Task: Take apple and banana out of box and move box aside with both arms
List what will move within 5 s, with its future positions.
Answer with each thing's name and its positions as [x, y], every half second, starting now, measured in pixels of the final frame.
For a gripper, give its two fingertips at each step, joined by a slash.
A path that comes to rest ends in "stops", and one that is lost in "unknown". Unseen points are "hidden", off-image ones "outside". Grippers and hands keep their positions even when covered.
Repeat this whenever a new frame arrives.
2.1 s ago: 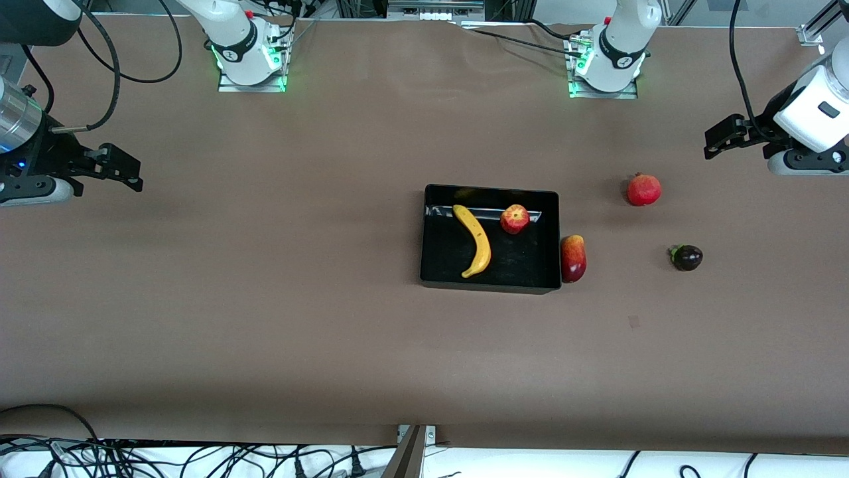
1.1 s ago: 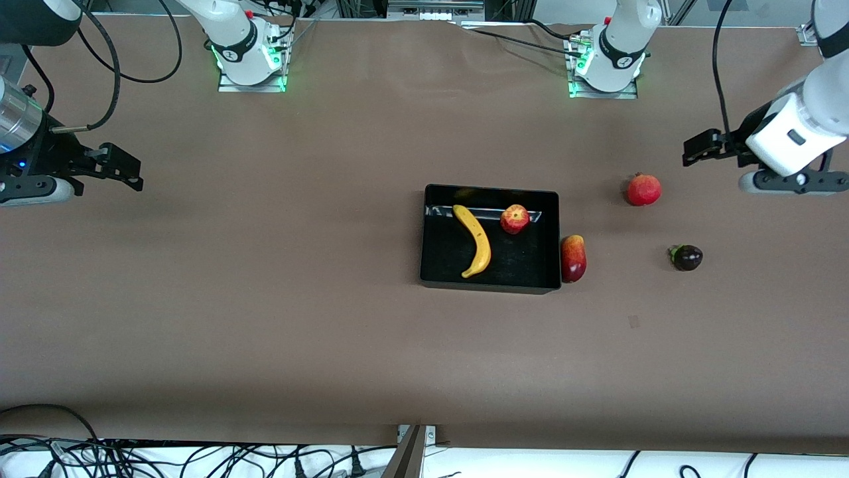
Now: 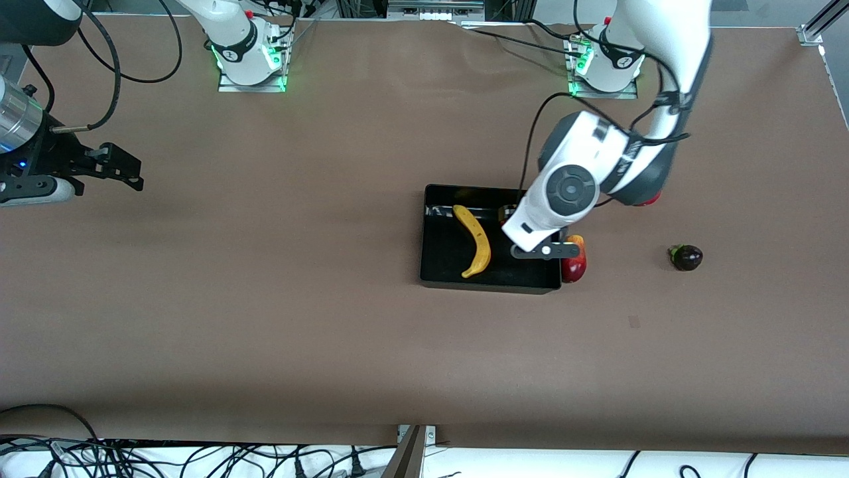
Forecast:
red apple: [515, 219] [515, 219] hidden hidden hidden [602, 211] [604, 208] [604, 208] hidden [604, 208] [604, 208]
robot's left gripper: [512, 217]/[551, 216] [500, 223]/[535, 223] [492, 215]/[521, 215] [504, 219]/[530, 217] [574, 204]/[603, 204] [589, 203]/[615, 206] [589, 202]/[613, 205] [588, 205]/[622, 211] [583, 209]/[625, 216] [477, 233]/[516, 236] [460, 241]/[494, 244]

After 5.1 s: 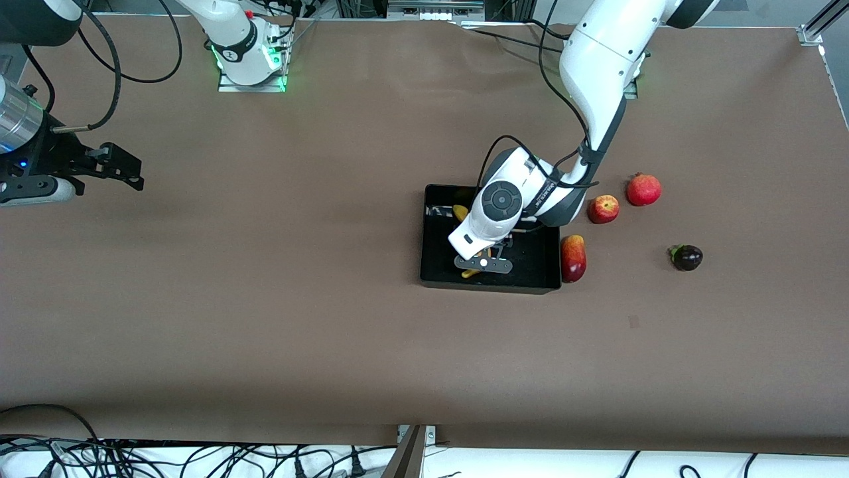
yellow banana: [476, 242] [475, 237] [498, 229] [571, 233] [643, 254] [638, 263] stops
robot's left gripper: [460, 241]/[494, 244] [471, 243]/[485, 244] [490, 233]/[505, 234] [580, 239]/[596, 240] [639, 261]/[652, 263] [636, 272]/[649, 276] [633, 276]/[661, 286] [681, 267]/[724, 281] [708, 232]/[758, 240] [738, 191]/[794, 190] [728, 168]/[782, 168]
robot's right gripper: [85, 190]/[139, 186] [85, 190]/[139, 186] [85, 190]/[139, 186] [85, 190]/[139, 186] [91, 190]/[145, 185] [165, 196]/[214, 184] [247, 211]/[290, 203] [331, 215]/[371, 214] [389, 212]/[425, 217] [411, 215]/[438, 219] [417, 225]/[418, 225]

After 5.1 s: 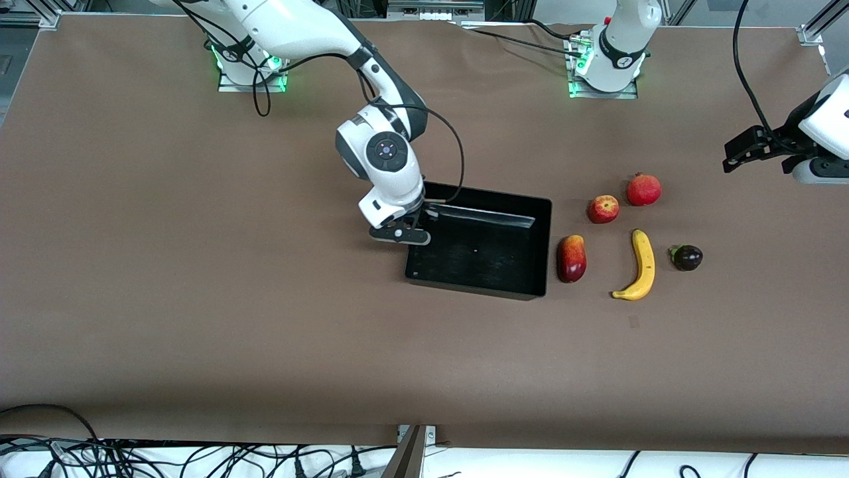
black box: [479, 240] [413, 250] [323, 252] [280, 250] [267, 247] stops
robot's right gripper: [414, 226]/[416, 226] [342, 242]/[344, 242] [247, 253]/[249, 253] [197, 252]/[199, 252] [204, 248]/[206, 248] [201, 246]/[202, 246] [197, 247]/[199, 247] [188, 256]/[207, 255] [154, 262]/[194, 258] [144, 252]/[187, 246] [121, 189]/[169, 185]

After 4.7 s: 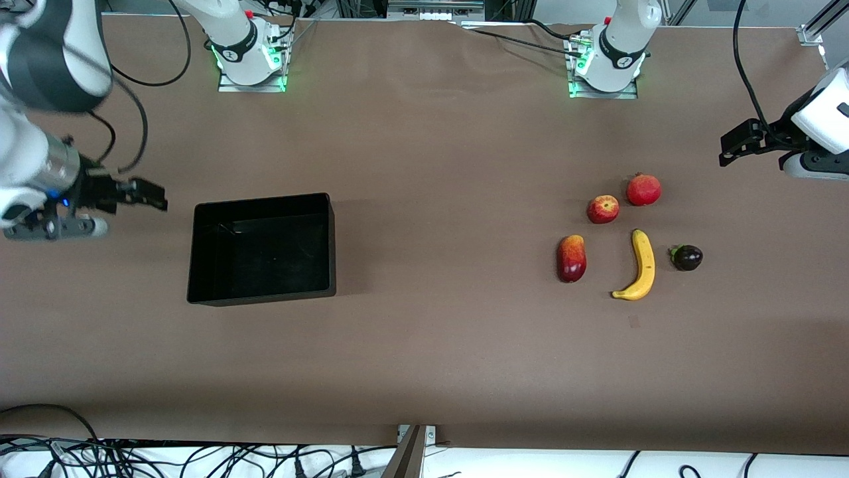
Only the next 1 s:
robot's right gripper: [117, 211]/[164, 207] [135, 186]/[185, 181] [131, 184]/[181, 179]

